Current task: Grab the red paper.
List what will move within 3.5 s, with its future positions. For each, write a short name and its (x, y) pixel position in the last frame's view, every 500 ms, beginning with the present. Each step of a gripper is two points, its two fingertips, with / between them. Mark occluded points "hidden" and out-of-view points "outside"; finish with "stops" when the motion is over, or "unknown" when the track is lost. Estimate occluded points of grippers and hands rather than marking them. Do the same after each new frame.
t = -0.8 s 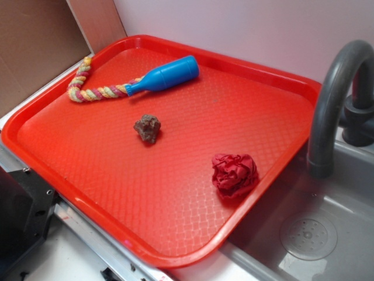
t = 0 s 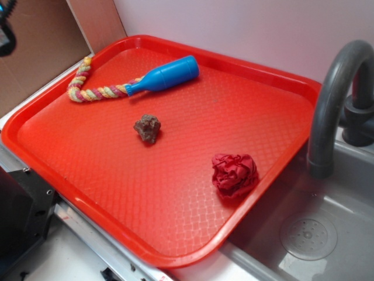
crumpled red paper: (235, 175) (235, 175) (235, 175) (235, 175) (238, 173) (241, 172) (215, 159) (155, 81)
robot's right gripper: (7, 26)/(16, 49) (119, 36)/(105, 75) (204, 89)/(166, 130) (236, 148)/(193, 183) (250, 180)/(210, 214) (264, 188)/(232, 216) (232, 166)/(213, 193) (134, 78)/(133, 101)

